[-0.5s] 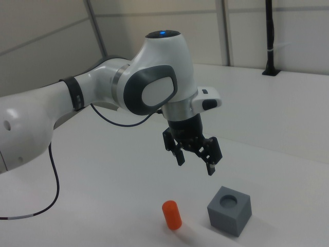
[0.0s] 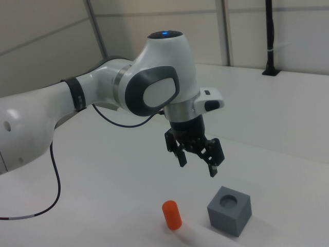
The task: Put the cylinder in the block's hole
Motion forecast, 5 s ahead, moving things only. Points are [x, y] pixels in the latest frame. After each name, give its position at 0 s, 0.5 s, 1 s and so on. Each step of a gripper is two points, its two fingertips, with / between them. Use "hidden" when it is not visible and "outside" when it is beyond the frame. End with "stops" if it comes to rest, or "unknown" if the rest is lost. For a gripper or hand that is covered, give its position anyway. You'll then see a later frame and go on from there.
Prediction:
orange cylinder: [172, 215] [172, 215] [172, 215] [172, 215] [171, 210] [193, 204] [216, 197] [226, 194] stops
gripper: [214, 175]/[186, 166] [199, 185]/[171, 178] [178, 206]/[150, 202] [179, 215]/[154, 212] [176, 208]/[162, 207] [208, 179]/[193, 176] [230, 190]/[214, 185] [231, 195]/[216, 190] [234, 184]/[206, 175] [228, 175]/[198, 166] [224, 180]/[194, 172]

